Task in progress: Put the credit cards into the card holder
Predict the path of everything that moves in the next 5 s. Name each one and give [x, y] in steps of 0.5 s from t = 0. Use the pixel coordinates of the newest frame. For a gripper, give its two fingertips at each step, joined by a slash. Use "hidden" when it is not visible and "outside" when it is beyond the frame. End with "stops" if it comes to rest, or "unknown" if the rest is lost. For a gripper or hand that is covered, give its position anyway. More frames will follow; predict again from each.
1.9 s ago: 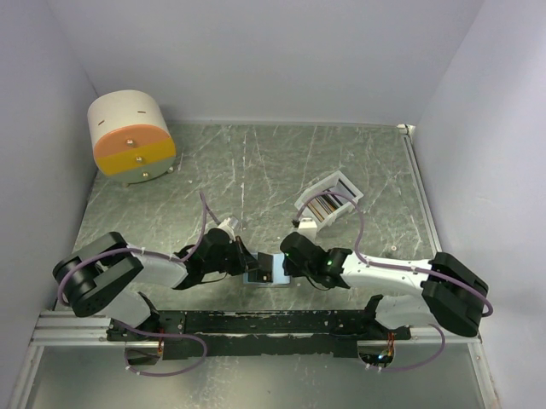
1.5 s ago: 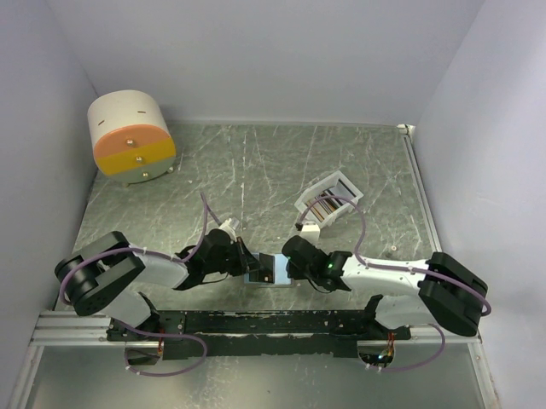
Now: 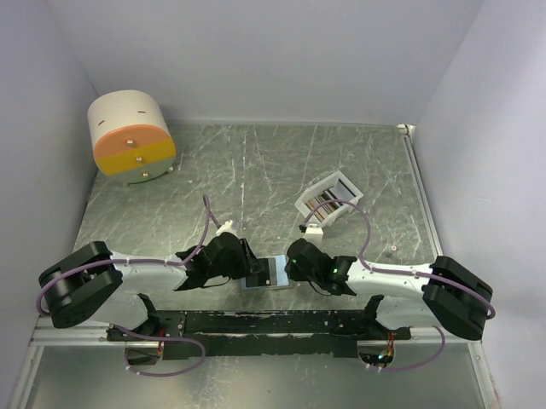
robot's left gripper: [256, 270]/[264, 267] [259, 269]/[266, 267] [264, 271]/[271, 269] [266, 271]/[273, 269] [257, 267]/[266, 265] [241, 270]/[255, 268] stops

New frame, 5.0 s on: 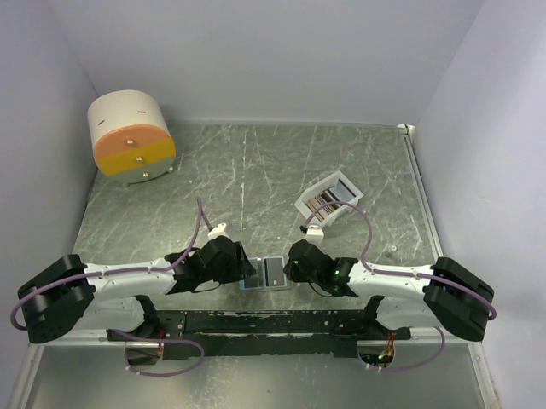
robot's left gripper: [241, 274]/[255, 271] [246, 273]/[259, 270] [245, 273]/[258, 269] [239, 274]/[253, 270] [240, 273]/[254, 270] [247, 273]/[260, 269] [252, 270]/[263, 266] [259, 270]/[270, 268] [268, 266]/[279, 265] [262, 263]/[274, 263] [252, 267]/[263, 268]
robot's right gripper: [285, 269]/[288, 269] [284, 269]/[287, 269] [284, 269]/[287, 269] [284, 269]/[287, 269] [283, 269]/[286, 269] [283, 269]/[286, 270] [283, 270]/[286, 270] [289, 270]/[295, 270] [301, 256]/[310, 257] [304, 221]/[317, 221] [323, 188]/[335, 187]

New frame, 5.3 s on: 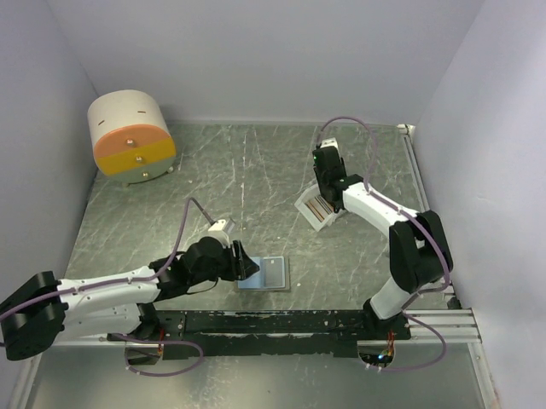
robot's left gripper: [247, 266]/[259, 267] [243, 269]/[254, 269] [243, 267]/[254, 268] [241, 270]/[253, 270] [241, 270]/[252, 271] [242, 263]/[253, 264] [243, 260]/[254, 261] [240, 262]/[251, 263] [236, 259]/[246, 260] stops
robot's right gripper: [330, 187]/[340, 184] [324, 194]/[339, 190] [327, 193]/[334, 191] [333, 186]/[334, 186] [336, 187]/[337, 187] [340, 181]/[341, 181] [331, 191]/[342, 190] [318, 193]/[341, 191] [319, 199]/[343, 200] [320, 199]/[341, 200] [324, 199]/[339, 200]

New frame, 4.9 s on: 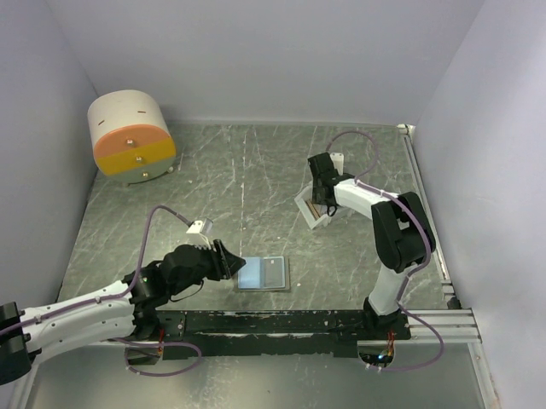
silver credit card: hidden [328, 204] hidden hidden hidden hidden hidden [262, 214] stops
robot's left gripper: [234, 260]/[245, 260] [235, 261]/[245, 261] [241, 259]/[250, 259] [241, 236]/[251, 234] [247, 232]/[256, 230] [251, 228]/[255, 227] [253, 228]/[253, 228] [229, 239]/[236, 237] [220, 244]/[229, 242] stops
robot's right gripper: [323, 200]/[338, 201] [325, 195]/[341, 196] [314, 183]/[330, 182] [280, 220]/[293, 212] [258, 235]/[270, 224] [253, 241]/[264, 229] [261, 238]/[267, 232] [262, 227]/[278, 222] [253, 209]/[273, 207] [253, 212]/[270, 211] [264, 216]/[270, 215]

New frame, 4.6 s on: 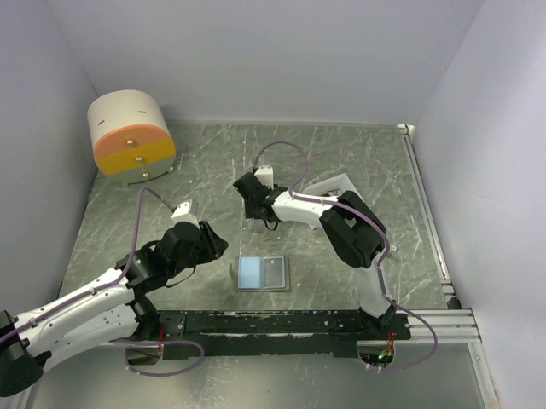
robot's left gripper: [217, 245]/[226, 242] [217, 245]/[227, 243] [223, 247]/[235, 246] [231, 245]/[242, 246] [232, 244]/[243, 245] [232, 244]/[243, 245] [233, 244]/[244, 245] stops
robot's right gripper: [254, 212]/[269, 211] [266, 218]/[272, 217] [297, 195]/[307, 193] [319, 203]/[335, 197] [332, 200]/[336, 198] [335, 192]/[337, 191] [331, 194]/[334, 193] [333, 191]/[334, 191] [324, 197]/[329, 196] [323, 216]/[329, 215] [324, 204]/[338, 199]

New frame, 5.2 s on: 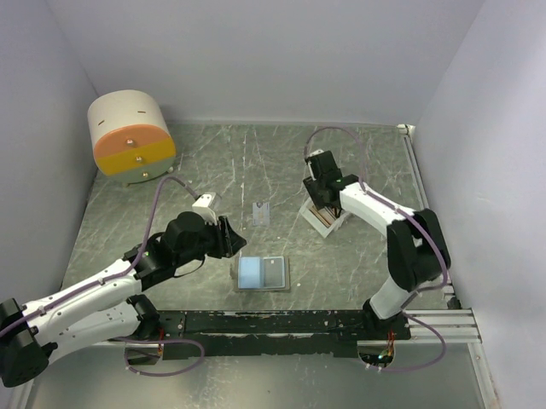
white card with black stripe: hidden hidden hidden hidden hidden hidden [335, 200] [316, 198] [297, 219] [289, 230] [287, 235]
robot's left gripper: [235, 239]/[245, 240] [234, 238]/[244, 239] [234, 238]/[244, 239] [234, 238]/[244, 240] [234, 238]/[244, 240] [234, 239]/[245, 240] [244, 245]/[253, 245] [262, 244]/[268, 242] [264, 237]/[269, 235] [270, 239]/[274, 236] [277, 242]/[278, 241]
robot's right gripper: [323, 202]/[339, 194] [329, 205]/[341, 197] [333, 202]/[338, 199] [335, 200]/[338, 198] [336, 197]/[337, 197] [339, 191]/[340, 190] [337, 184]/[339, 184] [318, 199]/[319, 199] [300, 219]/[301, 219] [296, 226]/[297, 226] [294, 231]/[295, 231]

